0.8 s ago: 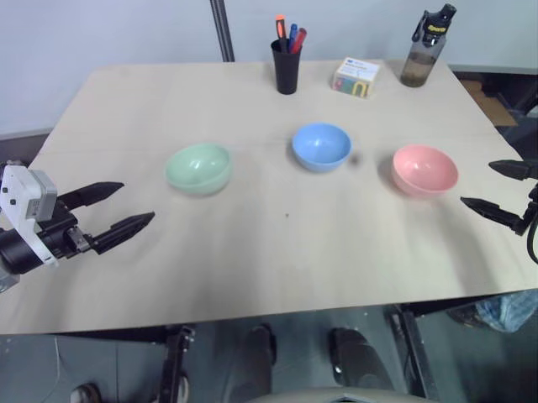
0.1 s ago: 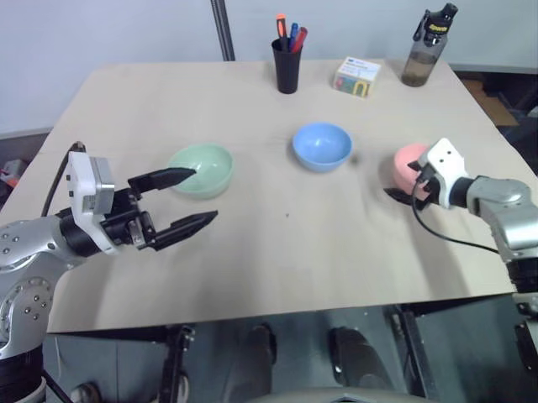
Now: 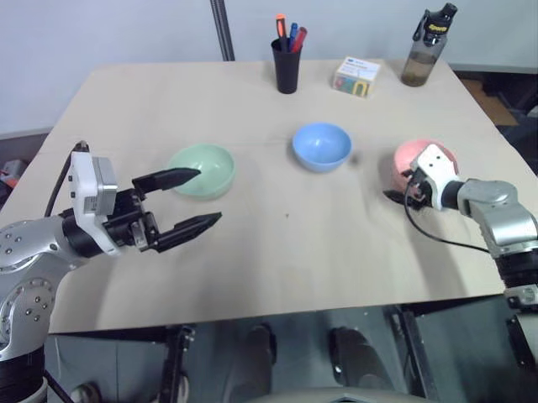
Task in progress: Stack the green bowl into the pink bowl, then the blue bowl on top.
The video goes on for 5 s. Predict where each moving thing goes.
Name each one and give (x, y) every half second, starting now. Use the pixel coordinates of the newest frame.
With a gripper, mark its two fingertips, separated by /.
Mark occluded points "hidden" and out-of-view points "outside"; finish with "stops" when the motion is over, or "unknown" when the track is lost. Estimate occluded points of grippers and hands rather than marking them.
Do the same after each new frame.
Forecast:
pink bowl: (425, 167) (387, 171) (318, 201) (304, 210) stops
green bowl: (199, 170) (199, 170) (199, 170) (199, 170) (194, 169) (229, 164) (305, 165) (303, 182) (300, 199) (299, 206) (299, 206)
left gripper: (201, 172)/(222, 214) (208, 173)/(228, 215) (194, 171)/(220, 207) (187, 172)/(211, 199) (200, 173)/(214, 187) (231, 181)/(245, 194) (301, 192)/(307, 202) (258, 169)/(271, 189) (215, 145)/(236, 176) (180, 158)/(203, 195) (165, 178)/(185, 219)
right gripper: (401, 173)/(383, 192) (374, 188)/(362, 198) (314, 212)/(307, 233) (307, 181)/(296, 221) (307, 157)/(293, 203) (325, 148)/(308, 191) (413, 174)/(395, 212) (387, 155)/(372, 193) (362, 137)/(348, 174) (337, 135)/(329, 168) (329, 150)/(324, 167)

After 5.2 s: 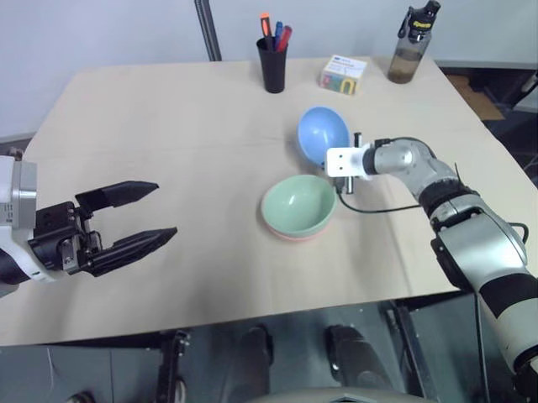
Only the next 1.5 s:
blue bowl: (323, 137) (318, 141) (308, 184) (310, 201)
left gripper: (159, 186)/(177, 229) (172, 188)/(188, 232) (179, 188)/(197, 228) (179, 191)/(202, 227)
right gripper: (326, 156)/(322, 167) (326, 166)/(326, 175) (332, 184)/(333, 210) (349, 169)/(349, 214)

